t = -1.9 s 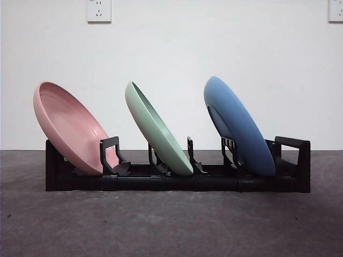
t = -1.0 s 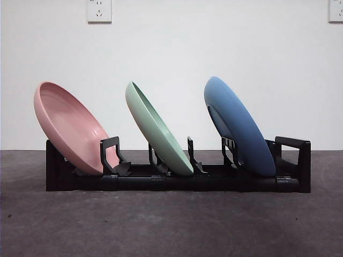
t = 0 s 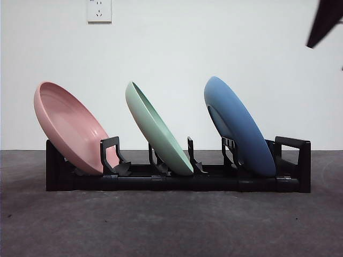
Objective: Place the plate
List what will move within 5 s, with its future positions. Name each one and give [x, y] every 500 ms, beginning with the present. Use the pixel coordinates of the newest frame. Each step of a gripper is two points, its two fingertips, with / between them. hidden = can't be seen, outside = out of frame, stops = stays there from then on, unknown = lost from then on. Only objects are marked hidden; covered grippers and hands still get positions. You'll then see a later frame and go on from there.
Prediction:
blue plate: [240, 126] [240, 126] [239, 126] [228, 104] [225, 43] [287, 32] [284, 76] [192, 166] [162, 211] [167, 222] [167, 222]
right gripper: [309, 47]/[342, 70] [229, 62]/[257, 77] [202, 83]/[216, 87] [200, 68]/[206, 67] outside outside [309, 69]/[316, 65] [201, 186]/[208, 178] [182, 246]/[190, 233] [228, 212]/[246, 196] [264, 56]/[288, 64]

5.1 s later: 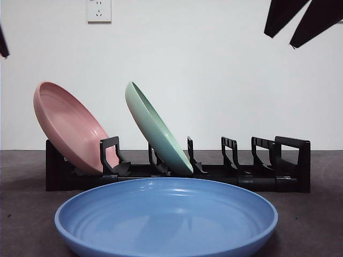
pink plate: [76, 128] [76, 128] [73, 125] [51, 92] [15, 74] [1, 107] [29, 138] [61, 157] [98, 183] [132, 203] [157, 210]
left gripper: [0, 65]/[6, 57] [32, 80]/[63, 74] [41, 93]/[49, 93] [12, 66]/[20, 65] outside outside outside outside [14, 168]/[18, 165] [37, 188]/[50, 184] [46, 195]/[69, 187]
right gripper: [269, 36]/[294, 47] [270, 38]/[295, 48] [271, 39]/[296, 48] [271, 39]/[296, 48] [271, 39]/[296, 48] [263, 34]/[289, 44] stops

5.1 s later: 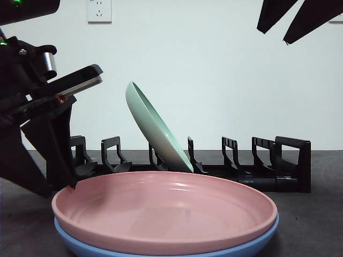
pink plate: [165, 213] [154, 212] [158, 213] stops
green plate: [159, 129] [159, 129] [159, 129] [159, 129] [154, 117] [149, 97] [153, 38] [199, 27] [192, 76] [173, 143] [162, 182]
left gripper: [48, 197]/[74, 188] [4, 172]/[49, 163] outside outside outside outside outside outside outside outside outside
right gripper: [261, 33]/[287, 43] [249, 31]/[276, 44] [192, 28]/[219, 45] [123, 55]/[149, 69] [118, 70]/[135, 76] [118, 66]/[124, 65] outside outside outside [131, 131]/[140, 125] [116, 139]/[132, 136]

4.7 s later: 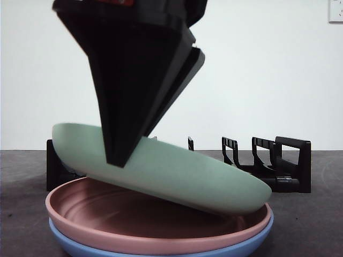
green plate: [162, 169] [163, 193] [163, 202] stops
right gripper: [115, 165]/[124, 158] [117, 116]/[139, 117] [207, 63]/[227, 67] [265, 40]/[274, 43] [267, 37]/[270, 39] [265, 35]/[268, 37] [264, 33]/[267, 35] [276, 22]/[279, 24] [292, 13]/[295, 15] outside outside

